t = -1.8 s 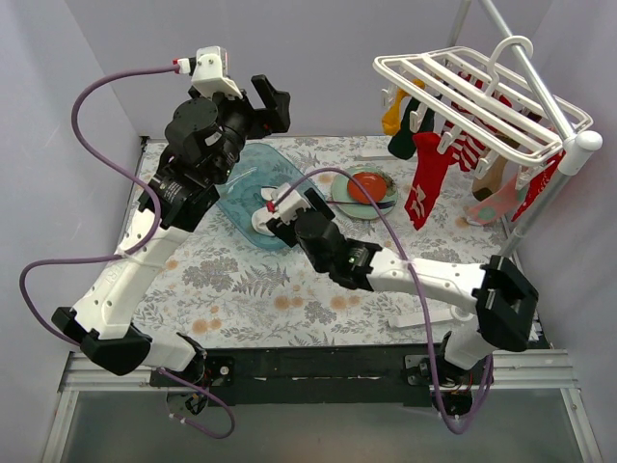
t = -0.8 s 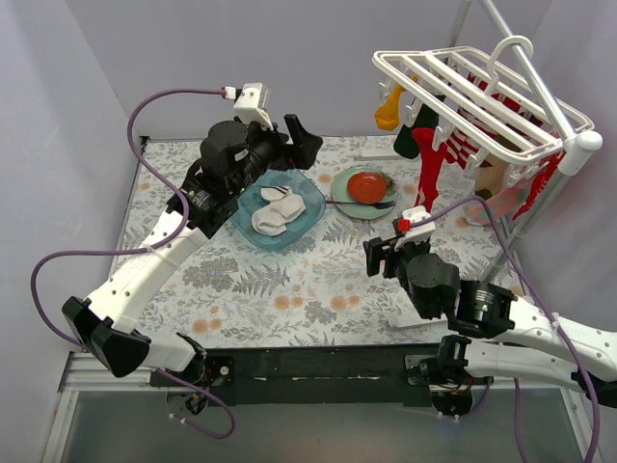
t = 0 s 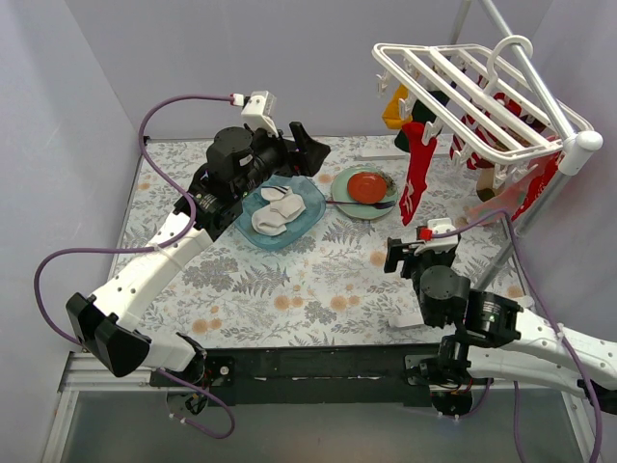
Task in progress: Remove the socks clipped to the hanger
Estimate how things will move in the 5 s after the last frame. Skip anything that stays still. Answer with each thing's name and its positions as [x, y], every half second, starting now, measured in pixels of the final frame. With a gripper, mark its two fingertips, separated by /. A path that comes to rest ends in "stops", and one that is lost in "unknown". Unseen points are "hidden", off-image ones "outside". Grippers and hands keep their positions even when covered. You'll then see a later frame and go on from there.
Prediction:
red sock with white bow: [415, 172] [412, 164] [414, 162] [408, 165] [403, 167] [397, 168] [401, 188] [398, 198] [395, 207] [392, 210] [390, 215]
robot's left gripper: [298, 144]/[329, 146] [300, 145]/[330, 148] [313, 145]/[340, 151] [338, 143]/[360, 154] [353, 143]/[373, 154] [357, 138]/[376, 150] [364, 127]/[382, 142] [380, 138]/[389, 153] [392, 139]/[399, 148] [416, 153]/[422, 159] [428, 156]/[434, 156]
robot's right gripper: [389, 238]/[424, 233] [394, 206]/[429, 206] [394, 196]/[405, 195] [387, 201]/[387, 201] [377, 203]/[377, 203] [367, 205]/[367, 205] [360, 220]/[360, 220] [351, 241]/[351, 241] [345, 250]/[345, 250] [344, 256]/[344, 256] [343, 261]/[343, 261]

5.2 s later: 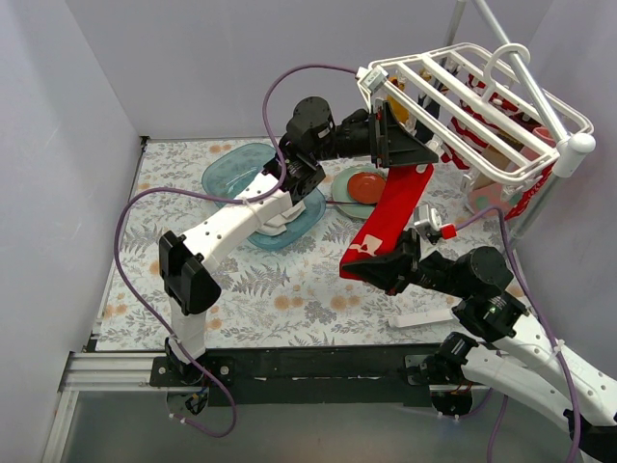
red sock with white bow: [389, 217] [386, 219] [384, 220] [384, 221] [384, 226] [379, 243] [371, 263] [362, 260] [333, 245] [282, 206] [265, 203]
red patterned sock: [530, 191] [533, 194] [537, 193] [544, 190] [544, 193] [543, 193] [542, 193] [545, 196] stops
robot's left gripper: [432, 156]/[438, 155] [437, 157]/[441, 153] [439, 155]/[441, 152] [439, 154]/[441, 152] [439, 153]/[441, 151] [439, 151]/[441, 150] [437, 152]/[441, 151] [412, 171]/[419, 172] [355, 187]/[368, 189] [275, 164]/[296, 154] [281, 159]/[303, 150]
robot's right gripper: [341, 263]/[341, 263] [340, 265]/[340, 265] [339, 267]/[339, 267] [339, 268]/[339, 268] [340, 271]/[340, 271] [342, 278]/[342, 278] [340, 279]/[340, 279] [338, 274]/[338, 274] [322, 260]/[322, 260] [273, 210]/[273, 210] [255, 220]/[274, 207]

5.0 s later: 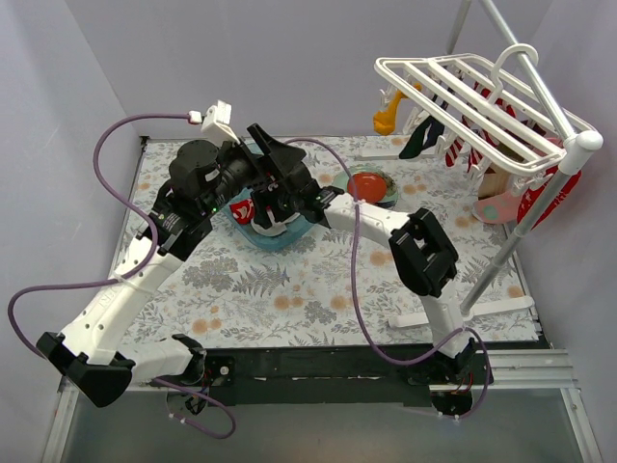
red patterned sock: [547, 197] [546, 197] [546, 197] [546, 197] [546, 197] [546, 197] [546, 197] [546, 197] [544, 196] [535, 188] [497, 210]
white clip hanger: [484, 112] [484, 112] [484, 112] [484, 112] [484, 112] [484, 112] [484, 112] [484, 112] [485, 110] [481, 90] [475, 78]
robot's left gripper: [281, 159]/[304, 150] [291, 154]/[311, 147] [348, 168]/[368, 172] [434, 200]/[458, 219] [454, 176]/[486, 195] [467, 163]/[493, 178] [474, 162]/[487, 170] [470, 162]/[495, 178] [484, 167]/[491, 171] [439, 129]/[446, 131] [386, 91]/[394, 92]
robot's right gripper: [256, 220]/[274, 208] [276, 230]/[297, 215] [314, 246]/[338, 233] [342, 259]/[366, 248] [347, 267]/[371, 258] [347, 269]/[371, 260] [347, 269]/[371, 260] [347, 269]/[371, 260] [349, 271]/[373, 262] stops

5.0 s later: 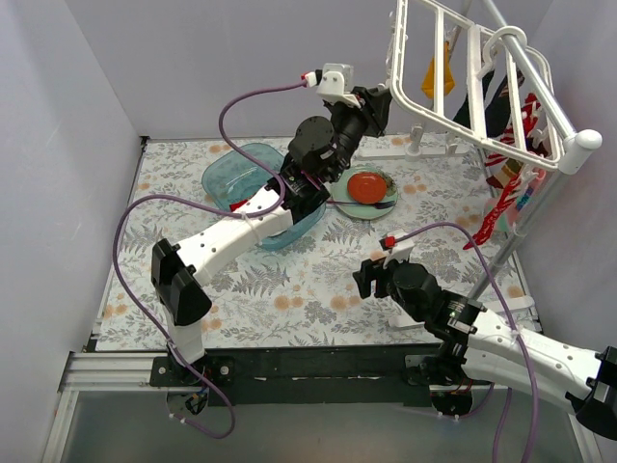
red patterned sock: [495, 212] [480, 212] [468, 211] [469, 209] [469, 209] [470, 208] [471, 206] [461, 205] [437, 200] [425, 200] [413, 204]
white clip hanger: [474, 77] [467, 80] [462, 82] [462, 81] [461, 80] [460, 80] [460, 80] [460, 80] [468, 80] [473, 81] [454, 83]
robot's left gripper: [384, 88]/[391, 89] [362, 61]/[369, 61] [359, 57]/[366, 57] [358, 56]/[365, 56] [358, 56]/[364, 56] [356, 55]/[363, 55] [357, 55]/[363, 55] [356, 55]/[363, 55] [364, 69]/[370, 70] [373, 82]/[379, 83] [372, 96]/[383, 98]
robot's right gripper: [354, 273]/[377, 264] [364, 263]/[390, 257] [374, 245]/[403, 247] [391, 249]/[426, 261] [416, 241]/[451, 255] [431, 234]/[463, 248] [451, 233]/[451, 233] [431, 225]/[431, 225] [401, 219]/[401, 219] [387, 214]/[387, 214] [379, 216]/[379, 216]

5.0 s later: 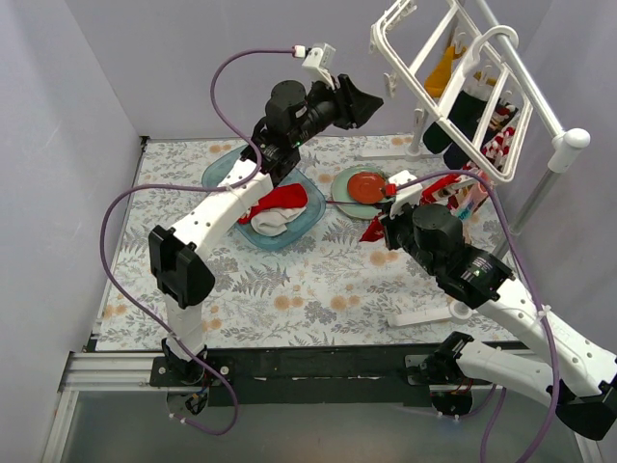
red patterned sock: [413, 205] [409, 205] [401, 199] [392, 191] [383, 183] [373, 157] [368, 146] [367, 156] stops
robot's left gripper: [371, 98]/[382, 100] [370, 135]/[381, 138] [338, 201]/[351, 210] [351, 216]/[367, 228] [349, 193]/[351, 194] [339, 150]/[340, 150] [332, 139]/[333, 139] [334, 158]/[335, 157] stops
robot's right gripper: [379, 216]/[379, 216] [373, 218]/[373, 218] [372, 223]/[372, 223] [362, 209]/[362, 209] [345, 187]/[345, 187] [344, 200]/[370, 188] [360, 230]/[387, 221] [395, 213]/[427, 210] [403, 209]/[437, 208] [404, 199]/[438, 197] [411, 187]/[437, 184]

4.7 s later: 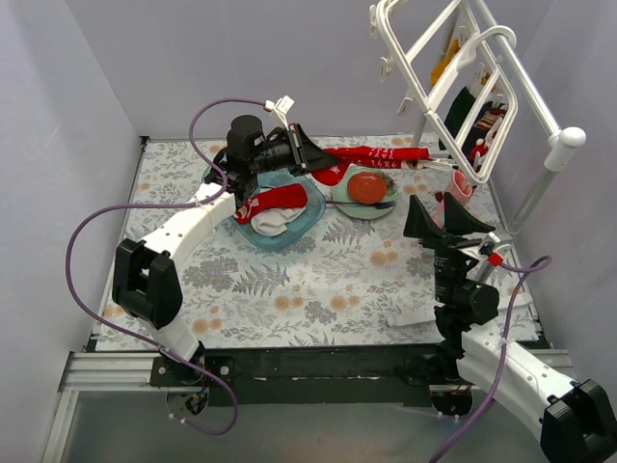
red patterned sock: [366, 159] [367, 157] [367, 156] [368, 157] [369, 156] [368, 155] [357, 158] [346, 162] [329, 167] [292, 169] [280, 175]
white clip hanger: [446, 79] [446, 79] [446, 79] [448, 78] [448, 78] [449, 77] [450, 74] [451, 71] [450, 67] [444, 52] [438, 52]
white rack stand: [500, 157] [500, 157] [500, 157] [502, 157] [503, 157] [502, 155] [501, 155] [500, 154] [498, 152] [486, 140] [478, 136]
robot's left gripper: [337, 161]/[337, 160] [337, 160]/[338, 159] [338, 157]/[339, 157] [339, 158]/[340, 158] [339, 158]/[340, 157] [340, 157]/[341, 156] [340, 157]/[341, 156] [338, 155]/[338, 154] [320, 154]/[322, 153] [281, 158]/[282, 157] [273, 165]/[274, 163]
robot's right gripper: [414, 194]/[445, 191] [409, 179]/[434, 177] [414, 172]/[440, 172] [420, 165]/[447, 165] [426, 158]/[455, 159] [434, 151]/[463, 153] [448, 145]/[467, 146] [467, 140]/[468, 140] [465, 133]/[466, 133] [446, 103]/[448, 103] [443, 114]/[445, 114]

